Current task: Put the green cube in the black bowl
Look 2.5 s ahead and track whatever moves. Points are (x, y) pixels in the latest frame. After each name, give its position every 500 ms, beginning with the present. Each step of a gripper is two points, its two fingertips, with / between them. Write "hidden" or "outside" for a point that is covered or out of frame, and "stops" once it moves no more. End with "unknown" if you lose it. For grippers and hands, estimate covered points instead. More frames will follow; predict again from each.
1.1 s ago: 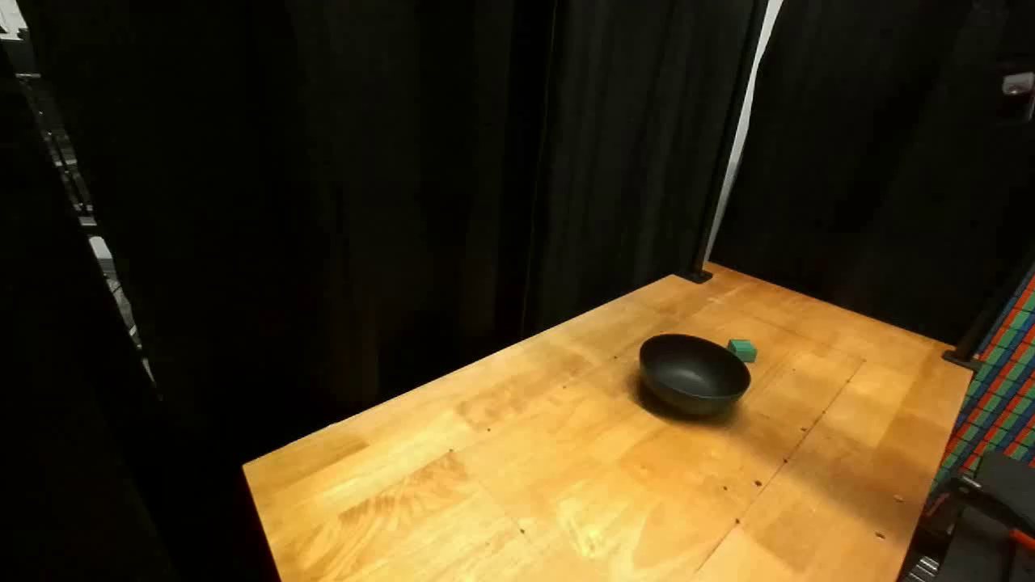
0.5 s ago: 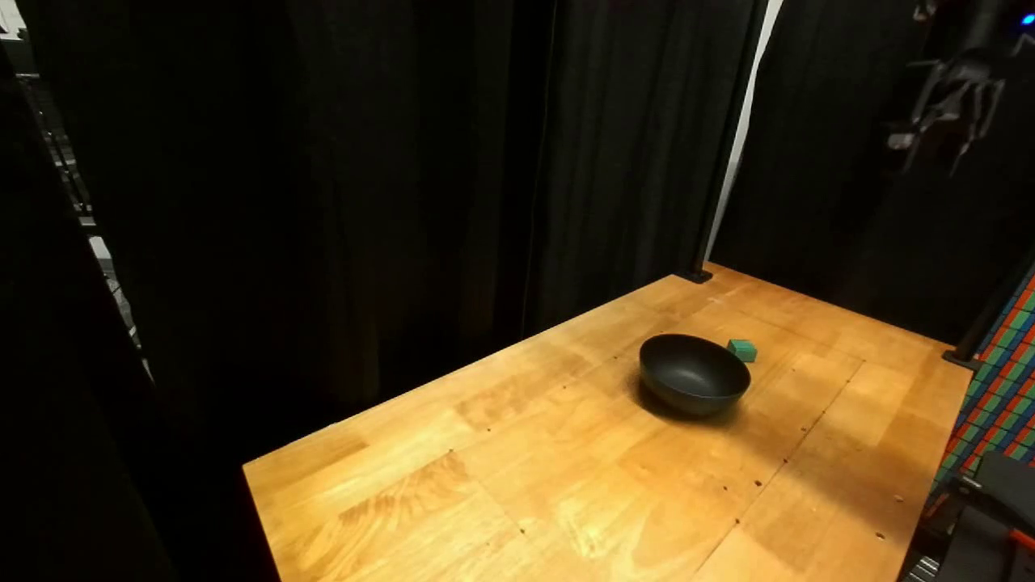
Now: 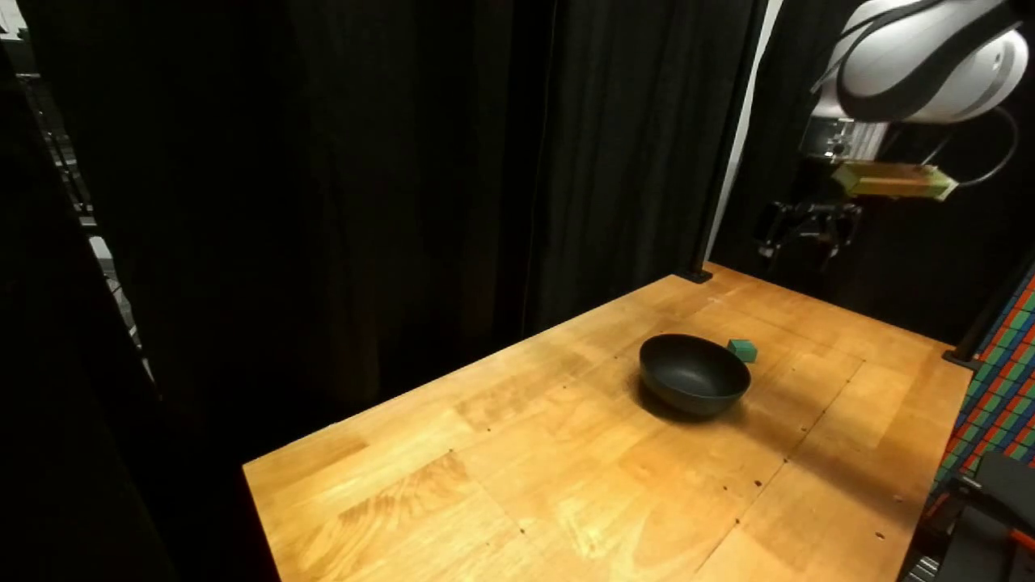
green cube: (742, 351) (742, 351) (742, 351) (746, 340) (749, 330) (738, 303)
gripper: (816, 271)/(768, 272) (793, 324)/(746, 325) (779, 349)/(732, 344) (757, 359)/(727, 356) (759, 339)/(735, 336) (749, 312)/(724, 305)

